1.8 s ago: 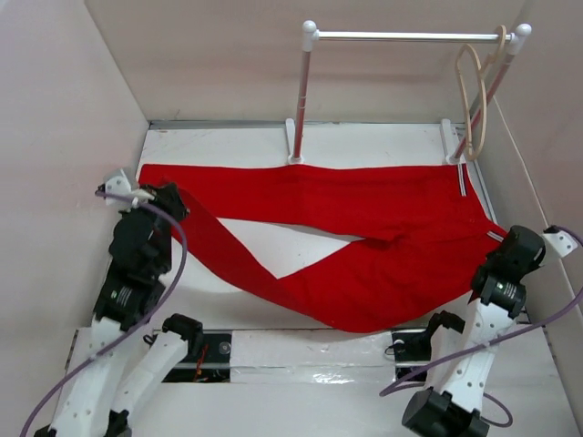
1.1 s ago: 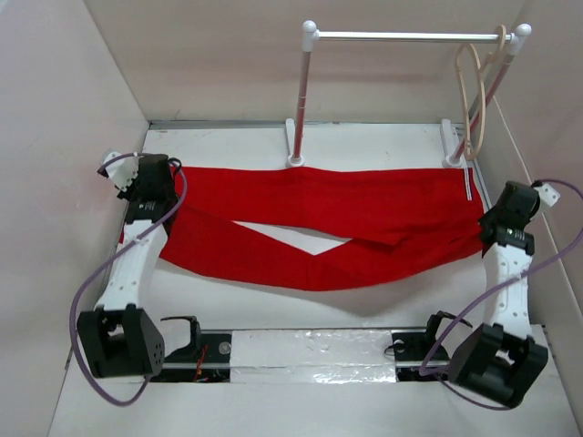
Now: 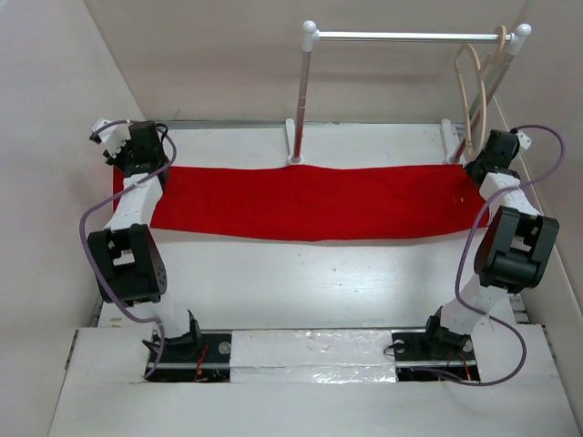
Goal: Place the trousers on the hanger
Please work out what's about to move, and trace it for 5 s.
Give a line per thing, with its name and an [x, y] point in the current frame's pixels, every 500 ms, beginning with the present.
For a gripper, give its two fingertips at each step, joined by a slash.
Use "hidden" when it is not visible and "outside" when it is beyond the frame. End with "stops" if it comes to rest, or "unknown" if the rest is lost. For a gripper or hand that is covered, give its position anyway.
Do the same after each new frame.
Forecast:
red trousers: [306, 202] [311, 200] [316, 198] [321, 197] [321, 197] [321, 197] [321, 197] [325, 208] [329, 229] [325, 234] [324, 235]
robot's left gripper: [118, 166]/[118, 166] [127, 161]/[127, 161] [138, 154]/[139, 153] [142, 159]/[154, 147] [162, 191]/[174, 179] [168, 222]/[177, 209] [171, 213]/[175, 207] [173, 210]/[173, 210] [164, 237]/[164, 237] [169, 184]/[171, 181] [282, 210]/[282, 210]
robot's right gripper: [478, 170]/[478, 170] [471, 167]/[471, 167] [465, 163]/[466, 163] [463, 158]/[479, 174] [453, 206]/[453, 206] [433, 221]/[446, 234] [437, 220]/[437, 220] [448, 227]/[448, 227] [460, 253]/[460, 253] [462, 244]/[480, 267] [470, 246]/[482, 269]

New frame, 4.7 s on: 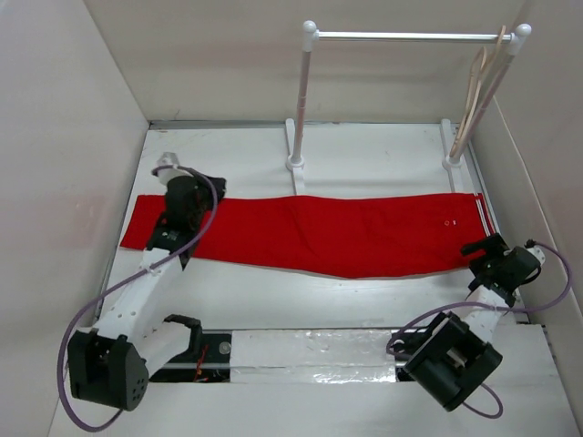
red trousers: [323, 235] [325, 235] [328, 235] [336, 234] [345, 224] [338, 232] [318, 236] [310, 233] [281, 244] [272, 247] [272, 248]
robot's left gripper: [222, 179]/[222, 179] [299, 219]/[299, 219] [306, 226]/[306, 226] [325, 264]/[325, 264] [350, 271]/[350, 271] [368, 285]/[369, 285] [314, 243]/[320, 243] [253, 243]/[258, 242] [213, 234]/[218, 232] [197, 228]/[202, 225] [265, 222]/[272, 219]
robot's right gripper: [466, 243]/[481, 266] [477, 251]/[482, 262] [496, 227]/[496, 227] [464, 181]/[464, 181] [459, 150]/[459, 150] [432, 140]/[432, 140] [347, 142]/[347, 142] [305, 126]/[305, 126] [211, 176]/[211, 176] [212, 240]/[229, 221] [320, 249]/[320, 249]

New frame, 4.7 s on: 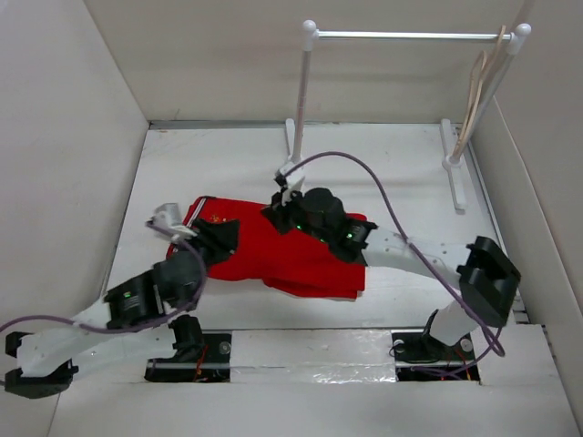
beige hanger: [476, 93] [476, 93] [476, 93] [475, 93] [474, 93] [472, 93] [472, 92] [471, 91] [469, 98] [443, 129] [397, 181]
robot's left gripper: [230, 222]/[237, 219] [237, 228]/[242, 224] [214, 231]/[217, 226] [236, 232]/[238, 230] [248, 222]/[248, 222] [318, 220]/[318, 220] [317, 225]/[319, 225] [317, 225]/[321, 226] [317, 229]/[324, 230] [331, 227]/[339, 229] [377, 178]/[388, 181]
robot's right gripper: [260, 212]/[260, 212] [340, 257]/[340, 257] [353, 267]/[353, 267] [348, 282]/[348, 282] [360, 243]/[363, 241] [480, 104]/[512, 107] [482, 112]/[513, 115] [475, 124]/[476, 124] [481, 113]/[484, 113] [450, 164]/[452, 164] [400, 217]/[402, 217]

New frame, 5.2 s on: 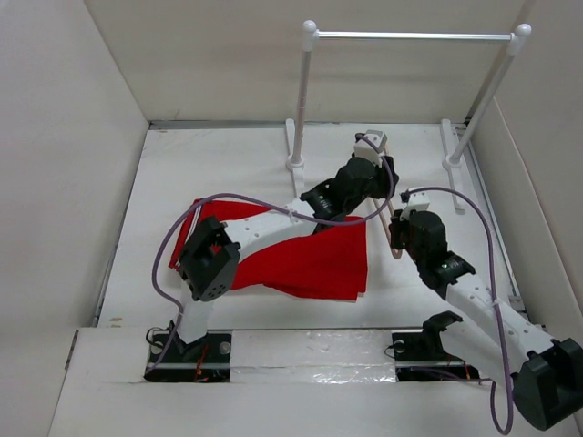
red trousers: [272, 249] [272, 249] [272, 249] [272, 249] [272, 249] [272, 249] [297, 246] [324, 243] [339, 240] [342, 237] [341, 235]
beige hanger: [385, 198] [380, 200] [376, 211] [366, 233] [358, 249] [353, 246] [349, 247] [347, 249] [338, 249] [334, 244] [334, 240]
robot's left gripper: [383, 174]/[394, 176] [371, 171]/[378, 172] [363, 179]/[363, 179] [346, 209]/[346, 209] [330, 229]/[330, 229] [325, 228]/[325, 228] [326, 230]/[326, 230] [319, 230]/[319, 230] [308, 232]/[309, 232] [316, 222]/[316, 222] [319, 219]/[320, 219]
robot's right gripper: [391, 224]/[393, 224] [385, 229]/[387, 229] [375, 237]/[387, 235] [374, 247]/[382, 244] [366, 255]/[376, 252] [356, 251]/[366, 248] [367, 240]/[367, 240] [418, 230]/[418, 230] [437, 226]/[437, 226] [437, 220]/[437, 220] [435, 218]/[435, 218]

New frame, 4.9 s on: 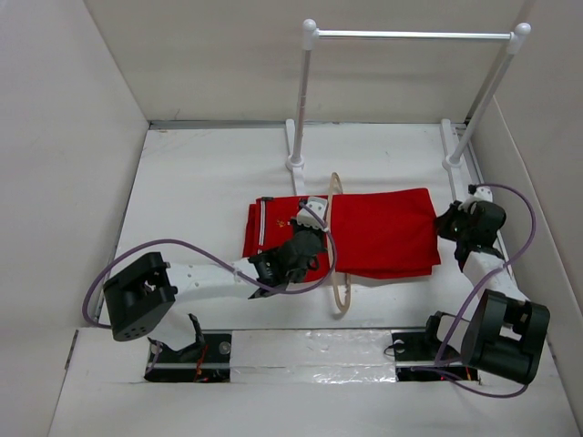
red trousers: [343, 235] [336, 237] [334, 236] [332, 236] [330, 218] [334, 217] [349, 213] [362, 202] [398, 165] [410, 137] [414, 130]
beige hanger: [334, 242] [333, 236] [336, 232] [338, 229] [343, 206] [355, 195] [372, 193] [386, 176] [416, 130] [430, 98] [439, 91]
robot's left gripper: [319, 219]/[319, 219] [331, 211]/[331, 211] [334, 201]/[334, 201] [337, 203]/[337, 203] [346, 185]/[347, 185] [364, 161]/[388, 168] [351, 144]/[388, 158] [306, 153]/[330, 160] [293, 203]/[314, 207] [284, 234]/[303, 238] [282, 237]/[301, 239]
robot's right gripper: [437, 218]/[437, 218] [398, 210]/[420, 211] [327, 255]/[345, 244] [319, 244]/[328, 240] [330, 228]/[334, 228] [346, 219]/[349, 218] [364, 210]/[367, 210] [379, 178]/[382, 180] [407, 127]/[409, 129] [426, 93]/[427, 96] [432, 86]/[433, 89]

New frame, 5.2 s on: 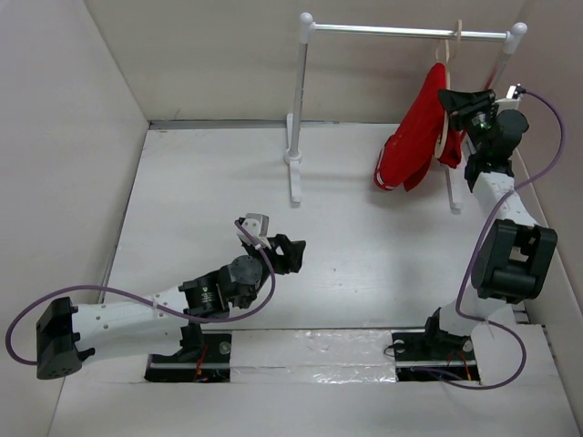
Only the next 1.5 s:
robot's left gripper: [281, 237]/[300, 240] [273, 236]/[292, 238] [265, 227]/[288, 229] [238, 215]/[261, 212]
robot's right gripper: [442, 87]/[442, 91] [448, 88]/[448, 91] [469, 76]/[482, 87] [414, 170]/[439, 157]

